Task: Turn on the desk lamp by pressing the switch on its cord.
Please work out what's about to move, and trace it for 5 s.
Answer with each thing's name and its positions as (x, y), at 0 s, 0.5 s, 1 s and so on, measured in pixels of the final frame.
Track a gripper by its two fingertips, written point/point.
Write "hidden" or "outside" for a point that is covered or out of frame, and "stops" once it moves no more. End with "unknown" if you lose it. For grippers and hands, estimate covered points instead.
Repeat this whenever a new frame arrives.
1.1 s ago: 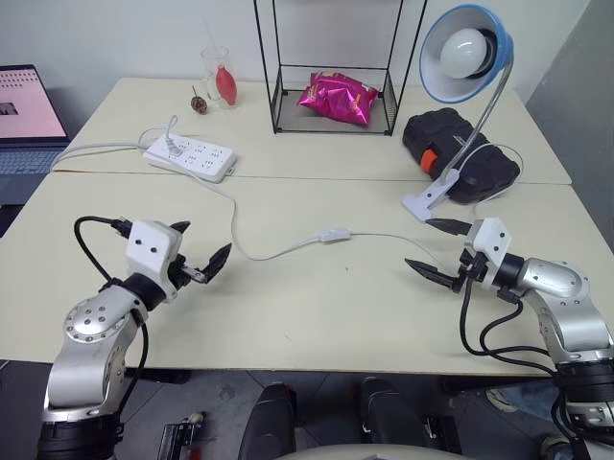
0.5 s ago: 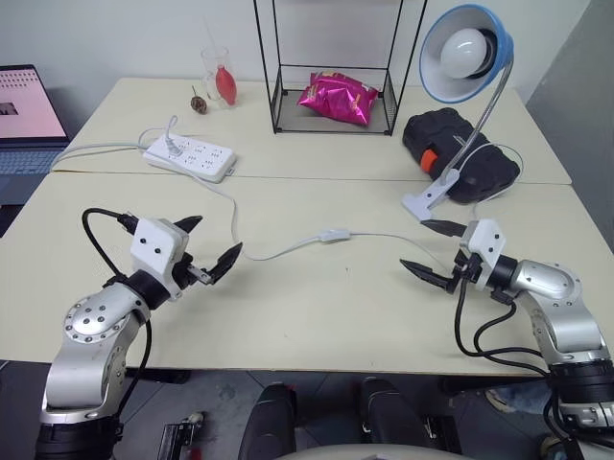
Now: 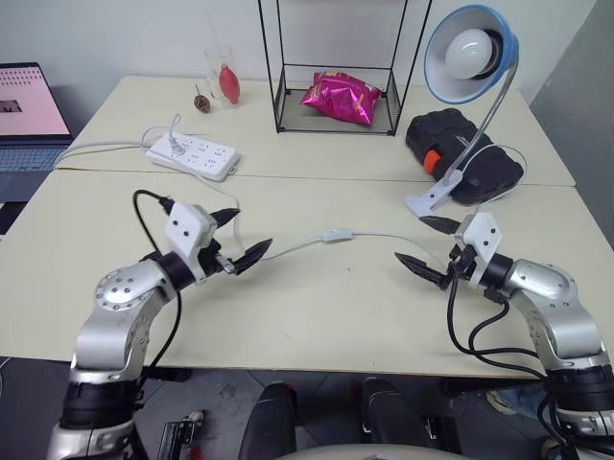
white inline cord switch: (337, 236) (335, 236) (335, 236) (338, 242) (344, 221) (346, 204) (344, 204) stops
left gripper: (240, 210)/(272, 239) (281, 218)/(307, 241) (318, 230)/(337, 247) (328, 238)/(340, 248) (336, 217)/(345, 228) (338, 200)/(348, 213) (337, 199)/(346, 213) stops
right gripper: (418, 218)/(394, 253) (410, 228)/(385, 263) (403, 237)/(376, 274) (400, 236)/(373, 273) (381, 238)/(357, 249) (358, 219)/(344, 211) (347, 203)/(338, 195) (344, 204)/(336, 196) stops

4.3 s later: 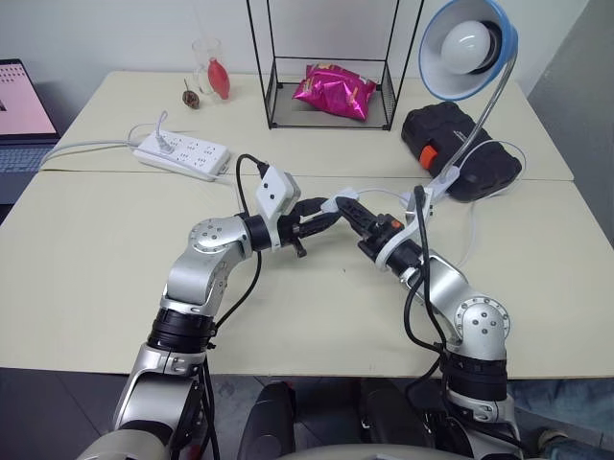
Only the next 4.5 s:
white inline cord switch: (340, 200) (341, 201) (342, 201) (342, 201) (341, 201) (341, 200) (336, 206) (333, 229) stops
left gripper: (331, 200)/(342, 215) (332, 201)/(342, 215) (332, 201)/(343, 215) (333, 201)/(343, 216) (331, 201)/(342, 215) (330, 200)/(341, 215) (326, 205)/(337, 219) (324, 226)/(334, 239) (321, 225)/(338, 250) (293, 204)/(316, 240)
right gripper: (342, 207)/(336, 197) (341, 206)/(335, 197) (340, 205)/(334, 197) (339, 206)/(334, 199) (338, 208)/(332, 201) (337, 211)/(329, 203) (369, 244)/(349, 265) (400, 234)/(377, 272) (412, 230)/(390, 271) (417, 221)/(398, 263)

